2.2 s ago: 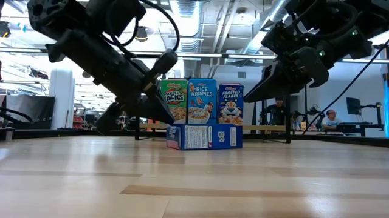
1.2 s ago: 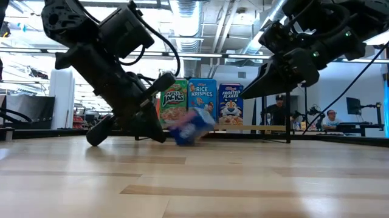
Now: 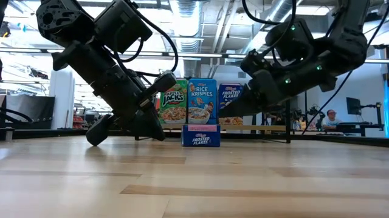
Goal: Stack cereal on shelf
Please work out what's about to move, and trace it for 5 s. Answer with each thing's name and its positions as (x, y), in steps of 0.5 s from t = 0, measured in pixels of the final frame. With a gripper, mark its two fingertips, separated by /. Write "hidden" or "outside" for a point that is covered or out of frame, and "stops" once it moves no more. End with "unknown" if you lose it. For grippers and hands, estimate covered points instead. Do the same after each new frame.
blue Frosted Flakes cereal box: (201, 136) (201, 136) (199, 136) (200, 133) (199, 133) (212, 131) (217, 132) (216, 135) stops
robot's left gripper: (164, 139)/(164, 139) (164, 139)/(164, 139) (165, 139)/(165, 139) (165, 138)/(165, 138) (166, 137)/(166, 137) (170, 133)/(170, 133) (183, 113)/(183, 113) (196, 111)/(196, 111) (191, 121)/(191, 121) (191, 135)/(191, 135) (181, 145)/(181, 145)
robot's right gripper: (219, 115)/(219, 115) (218, 116)/(218, 116) (213, 124)/(214, 124) (220, 133)/(220, 133) (223, 136)/(223, 136) (235, 151)/(235, 151) (235, 149)/(235, 149) (234, 148)/(234, 148) (233, 148)/(233, 148) (236, 148)/(236, 148) (239, 109)/(239, 109)

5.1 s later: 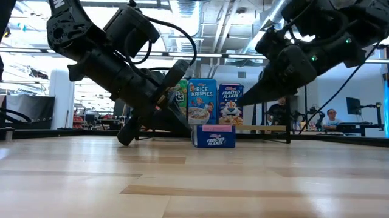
blue Frosted Flakes cereal box: (213, 136) (213, 136) (213, 136) (223, 130) (221, 130) (211, 136) (211, 135) (213, 131) (217, 127) (226, 128) (226, 129)
robot's left gripper: (182, 145)/(182, 145) (183, 141)/(183, 141) (184, 139)/(184, 139) (185, 138)/(185, 138) (187, 135)/(187, 135) (188, 134)/(188, 134) (188, 134)/(188, 134) (188, 134)/(188, 134) (190, 130)/(190, 130) (185, 129)/(185, 129) (201, 122)/(201, 122)
robot's right gripper: (238, 104)/(238, 105) (233, 119)/(233, 119) (228, 127)/(229, 127) (243, 129)/(243, 129) (245, 128)/(245, 128) (229, 113)/(229, 113) (229, 128)/(229, 128) (237, 138)/(237, 138) (237, 138)/(237, 138) (240, 143)/(240, 142) (240, 142)/(240, 142)

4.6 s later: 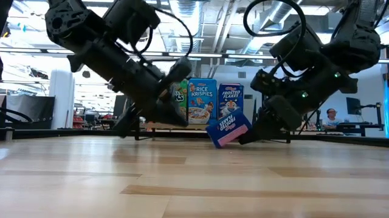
blue Frosted Flakes cereal box: (229, 128) (226, 129) (224, 128) (224, 127) (224, 127) (224, 127) (225, 127) (232, 127) (247, 127) (257, 127) (258, 127)
robot's left gripper: (190, 122)/(190, 122) (207, 123)/(207, 123) (211, 130)/(211, 130) (209, 133)/(209, 133) (208, 134)/(208, 134) (199, 126)/(199, 126) (205, 120)/(205, 120) (226, 126)/(226, 126) (250, 121)/(250, 121) (259, 118)/(259, 118) (256, 125)/(256, 125)
robot's right gripper: (240, 142)/(240, 142) (240, 142)/(240, 142) (242, 145)/(242, 144) (263, 128)/(260, 128) (236, 78)/(227, 76) (231, 75)/(221, 71) (234, 74)/(224, 71) (244, 81)/(230, 75) (259, 84)/(239, 81) (278, 87)/(254, 88) (282, 115)/(252, 112)

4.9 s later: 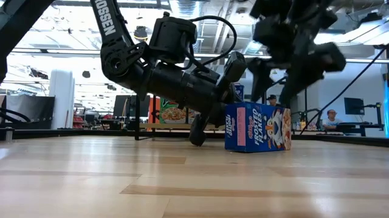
blue Frosted Flakes cereal box: (258, 127) (258, 127) (262, 127) (264, 123) (270, 111) (292, 70) (292, 49) (284, 19) (284, 9) (285, 0) (286, 0)
robot's left gripper: (257, 121)/(257, 121) (249, 137)/(249, 137) (249, 138)/(249, 138) (249, 137)/(249, 137) (254, 127)/(254, 127) (255, 94)/(256, 91) (263, 75)/(268, 53) (276, 41)/(282, 19) (266, 19)/outside (277, 18)/outside (277, 13)/outside
robot's right gripper: (280, 106)/(252, 104) (282, 116)/(254, 112) (292, 130)/(262, 127) (288, 128)/(268, 127) (290, 115)/(273, 119) (314, 67)/(299, 79) (306, 51)/(299, 60) (292, 21)/(288, 34) outside/(292, 11) outside/(285, 9) outside/(287, 3)

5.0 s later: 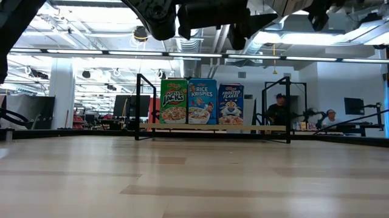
blue Frosted Flakes cereal box: (286, 0) (287, 0) (288, 0) (286, 52) (283, 69) (281, 71) (280, 72) (278, 72) (262, 77) (244, 92) (238, 99)
robot's left gripper: (277, 13)/outside (279, 6)/outside (282, 15)/(288, 0) (278, 74)/(285, 63) (274, 85)/(283, 76) (271, 92)/(279, 84) (271, 91)/(279, 83) (264, 92)/(273, 82) (201, 65)/(208, 55) (182, 36)/(189, 28) (178, 40)/(185, 35)
robot's right gripper: outside/(287, 3) outside/(282, 4) outside/(288, 11) (308, 20)/(299, 39) (286, 42)/(273, 55) (284, 52)/(270, 65) (284, 50)/(272, 61) (280, 53)/(274, 58) (262, 51)/(257, 54) (242, 78)/(239, 78) (235, 86)/(232, 85)

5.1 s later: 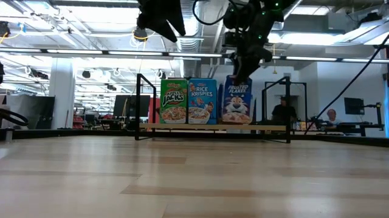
robot's left gripper: (178, 40)/(185, 35) (178, 40)/(185, 35) (178, 40)/(185, 35) (178, 40)/(185, 35) (179, 40)/(186, 34) outside outside (122, 19)/(121, 2) (114, 68)/(114, 53) (109, 71)/(107, 56) (104, 90)/(102, 78)
robot's right gripper: (235, 86)/(232, 85) (233, 84)/(230, 84) (233, 84)/(229, 84) (234, 84)/(229, 83) (235, 67)/(229, 68) outside outside (322, 9)/(314, 28) (303, 45)/(301, 60) (304, 68)/(308, 89) (307, 90)/(319, 109)

